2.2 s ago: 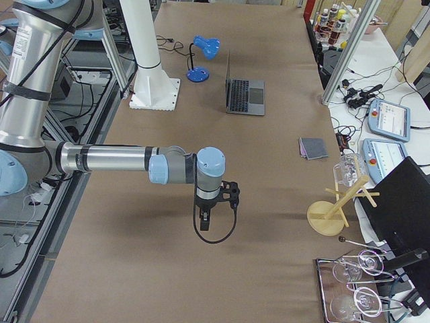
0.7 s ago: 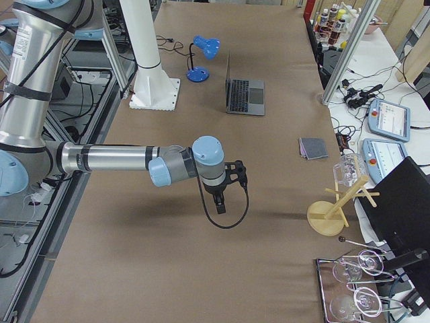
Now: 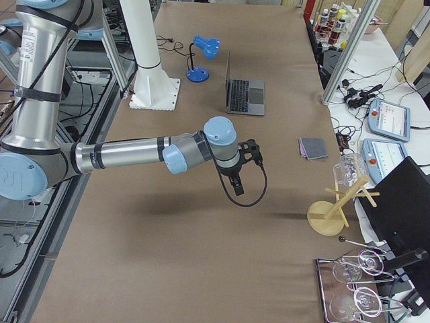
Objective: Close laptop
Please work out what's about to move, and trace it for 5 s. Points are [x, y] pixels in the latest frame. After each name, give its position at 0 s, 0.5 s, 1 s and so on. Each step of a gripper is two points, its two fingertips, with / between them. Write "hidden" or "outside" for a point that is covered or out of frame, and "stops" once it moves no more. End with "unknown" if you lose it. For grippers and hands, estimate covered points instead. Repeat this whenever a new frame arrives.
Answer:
robot's left gripper: outside outside outside [250, 10]/[246, 10] [244, 21]/[240, 20] [237, 29]/[232, 28] [227, 35]/[226, 34] [221, 39]/[221, 39] [219, 46]/[219, 46] [218, 53]/[218, 53] [219, 55]/[219, 55]
robot's right gripper: [231, 172]/[239, 192] [230, 169]/[237, 189] [228, 154]/[233, 175] [228, 136]/[231, 156] [220, 112]/[221, 130] [210, 96]/[209, 112] [202, 92]/[202, 95] [204, 84]/[204, 84] [204, 80]/[204, 80] [213, 81]/[213, 81] [220, 81]/[220, 81]

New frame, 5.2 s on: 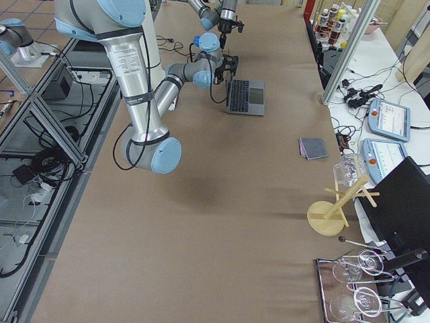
robot's left gripper: [220, 56]/[220, 56] [226, 56]/[226, 56] [233, 56]/[233, 56] [243, 57]/[243, 57] [250, 59]/[250, 59] [257, 64]/[257, 64] [262, 70]/[262, 70] [262, 77]/[262, 77] [262, 78]/[262, 78] [262, 73]/[262, 73] [261, 49]/[261, 52]
robot's right gripper: [222, 80]/[222, 80] [228, 81]/[228, 81] [235, 84]/[235, 84] [241, 85]/[241, 85] [249, 88]/[249, 88] [256, 94]/[256, 94] [258, 101]/[258, 101] [259, 106]/[259, 106] [258, 107]/[258, 107] [260, 104]/[260, 104] [265, 115]/[263, 121]

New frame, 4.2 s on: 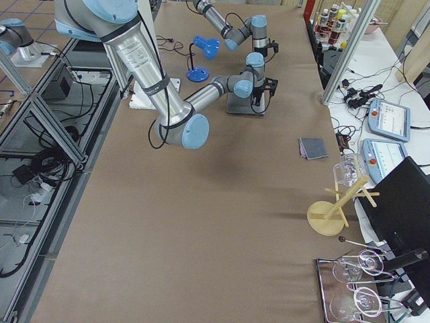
robot's left gripper: [262, 78]/[262, 78] [261, 67]/[261, 67] [262, 36]/[261, 40] [262, 8]/[258, 14] outside outside outside stops
robot's right gripper: [258, 105]/[258, 105] [261, 106]/[261, 107] [264, 123]/[264, 133] [253, 163]/[255, 181] [232, 207]/[235, 230] [210, 222]/[212, 246] [202, 234]/[203, 259] [202, 219]/[201, 242] [201, 216]/[200, 239] [201, 212]/[199, 236] [200, 211]/[199, 235]

